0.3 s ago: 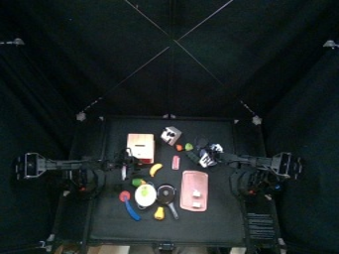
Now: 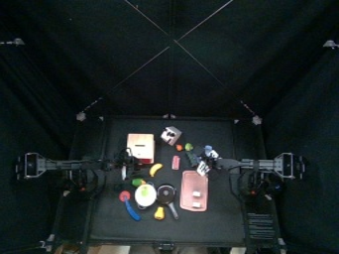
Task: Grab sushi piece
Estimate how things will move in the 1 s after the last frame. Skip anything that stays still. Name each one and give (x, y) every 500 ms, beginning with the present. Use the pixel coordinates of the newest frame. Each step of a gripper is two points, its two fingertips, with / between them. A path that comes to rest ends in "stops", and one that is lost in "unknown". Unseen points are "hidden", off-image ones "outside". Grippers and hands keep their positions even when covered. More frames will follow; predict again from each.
right gripper: (197, 168)/(204, 157) (197, 189)/(202, 176) (194, 201)/(198, 187)

